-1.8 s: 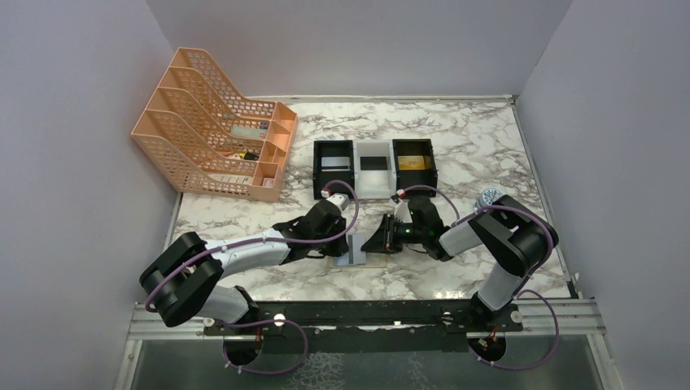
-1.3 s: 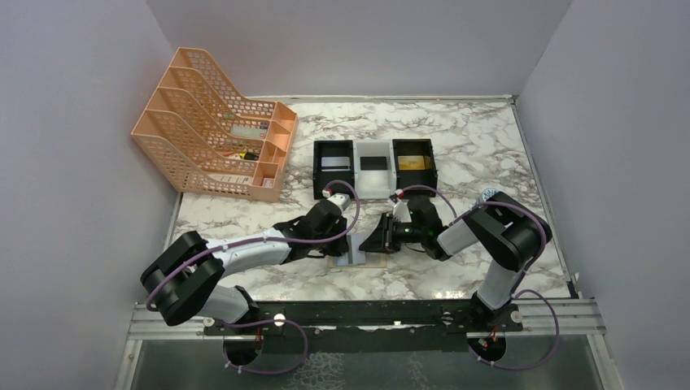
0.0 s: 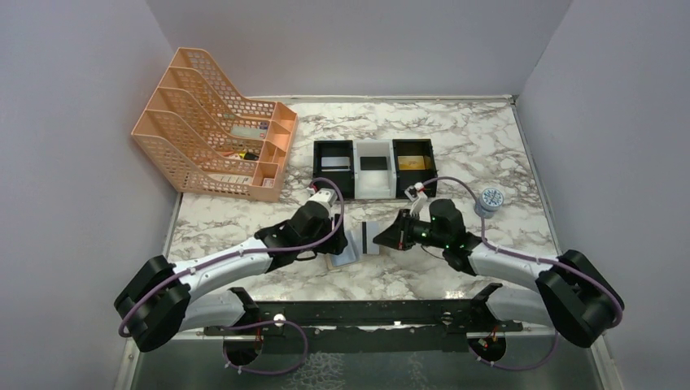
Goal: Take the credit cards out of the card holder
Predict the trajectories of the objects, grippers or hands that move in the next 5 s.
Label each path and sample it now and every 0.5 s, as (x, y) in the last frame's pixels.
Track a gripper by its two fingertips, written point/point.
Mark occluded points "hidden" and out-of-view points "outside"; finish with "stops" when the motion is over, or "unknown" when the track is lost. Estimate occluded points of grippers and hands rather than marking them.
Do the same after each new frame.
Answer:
grey card with black stripe: (370, 238) (371, 211) hidden hidden hidden hidden hidden hidden hidden (335, 164) (335, 164)
robot's left gripper: (329, 238)/(346, 241) (289, 212)/(318, 209) (268, 203)/(300, 201) (257, 201)/(290, 197) (255, 200)/(289, 197) (254, 201)/(288, 197) (254, 201)/(288, 198) (255, 201)/(289, 199) stops
robot's right gripper: (374, 239)/(375, 239) (375, 214)/(376, 213) (351, 183)/(352, 181) (336, 166)/(337, 164) (334, 164)/(335, 162) (333, 159)/(333, 157) (333, 161)/(334, 159) (333, 167)/(335, 154) (333, 172)/(336, 155) (326, 161)/(341, 141) (350, 193)/(378, 178)

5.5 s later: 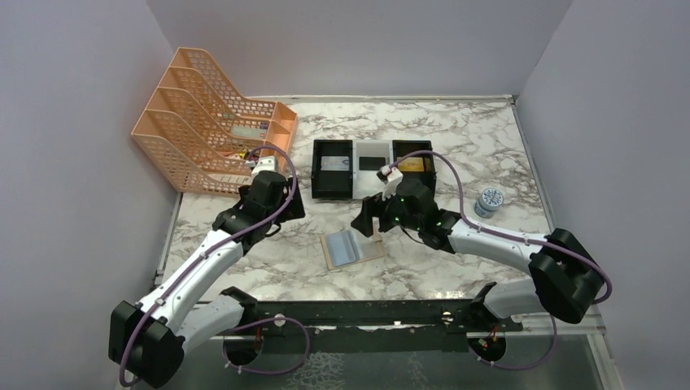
robot's left gripper: (267, 209)/(299, 204) (276, 221)/(306, 214) (276, 222)/(305, 214) (274, 221)/(303, 212) (272, 223)/(301, 213) (273, 224)/(302, 215) (275, 225)/(303, 215) (276, 226)/(305, 217) (288, 232)/(315, 225) (298, 234)/(322, 229) (299, 236)/(323, 231)
robot's right gripper: (352, 223)/(371, 213) (353, 235)/(368, 228) (344, 239)/(359, 231) (331, 248)/(347, 238) (330, 248)/(349, 237) (327, 250)/(347, 238) (326, 249)/(345, 239) (328, 249)/(343, 241) (331, 247)/(341, 242) stops

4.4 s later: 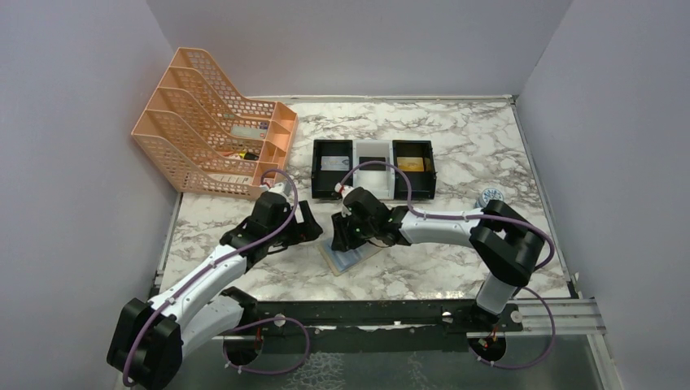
robot's left gripper: (297, 234)/(321, 229) (299, 236)/(323, 231) (299, 236)/(323, 231) (296, 231)/(320, 227) (292, 229)/(316, 223) (295, 232)/(319, 226) (313, 236)/(335, 235) (326, 246)/(339, 244) (330, 240)/(337, 237) (332, 241)/(337, 238) (336, 240)/(339, 238)

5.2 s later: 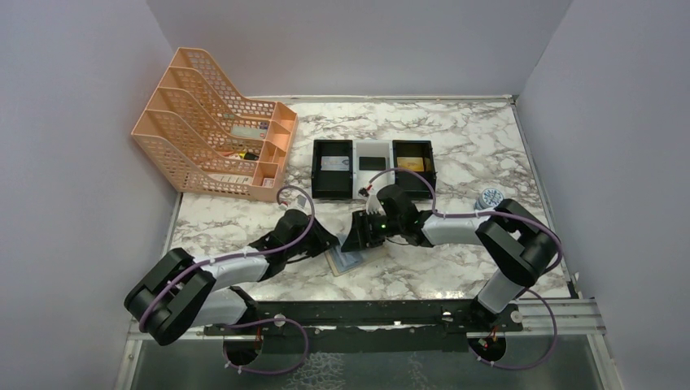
robot's left gripper: (338, 240)/(340, 239) (340, 240)/(343, 238) (352, 243)/(362, 239) (357, 241)/(369, 237) (360, 242)/(379, 239) (345, 240)/(365, 238) (337, 238)/(357, 238) (349, 242)/(366, 245) (359, 247)/(371, 249) stops
robot's right gripper: (342, 249)/(352, 247) (351, 239)/(367, 235) (362, 237)/(379, 233) (374, 231)/(392, 230) (376, 231)/(392, 232) (374, 242)/(387, 241) (370, 247)/(378, 246) stops

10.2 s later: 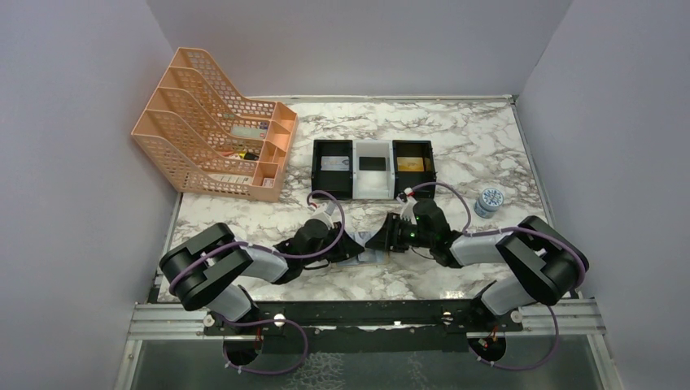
silver printed card: (365, 247) (359, 246) (351, 244) (332, 234) (331, 230) (337, 224) (345, 221) (348, 217) stops
robot's left gripper: (361, 248)/(364, 248) (358, 248)/(358, 248) (349, 246)/(349, 246) (329, 237)/(330, 237) (329, 237)/(329, 237) (331, 225)/(331, 225) (340, 226)/(340, 226) (344, 220)/(344, 220) (340, 219)/(340, 219) (341, 222)/(341, 222) (347, 226)/(347, 226)
robot's right gripper: (367, 243)/(374, 244) (368, 243)/(376, 244) (366, 235)/(374, 234) (358, 241)/(363, 241) (362, 242)/(369, 242) (365, 228)/(382, 222) (381, 212)/(394, 205) (378, 224)/(382, 214) (379, 224)/(381, 213) (370, 233)/(370, 225) (361, 225)/(361, 221)

